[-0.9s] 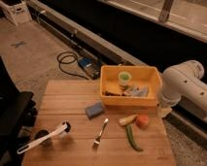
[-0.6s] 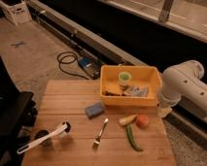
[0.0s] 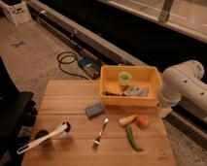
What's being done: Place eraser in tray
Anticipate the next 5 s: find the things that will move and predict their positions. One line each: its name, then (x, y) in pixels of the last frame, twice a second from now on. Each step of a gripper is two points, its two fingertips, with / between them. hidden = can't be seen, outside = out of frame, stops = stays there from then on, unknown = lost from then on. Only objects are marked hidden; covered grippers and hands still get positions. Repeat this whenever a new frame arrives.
robot's right gripper: (161, 118)/(156, 99) (161, 118)/(156, 99) (161, 118)/(156, 99) (162, 112)/(156, 92) (157, 94)/(148, 75) (157, 93)/(147, 75) (153, 88)/(141, 74) (151, 89)/(140, 75) (151, 92)/(140, 78) (147, 92)/(136, 80) (143, 94)/(132, 82)

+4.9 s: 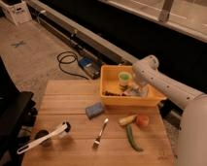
clear plastic packet with grey contents: (135, 91) (135, 91) (135, 91) (135, 91) (135, 91) (134, 91) (136, 89) (140, 85) (141, 85) (140, 87) (138, 90)
robot's right gripper: (143, 94)/(132, 83) (143, 93)/(132, 83) (138, 92)/(127, 82) (137, 92)/(125, 84) (137, 93)/(125, 85) (133, 91)/(128, 88) (135, 85)/(134, 85) (143, 79)/(142, 78) (144, 78)/(143, 77) (143, 80)/(142, 79) (140, 90)/(133, 82)

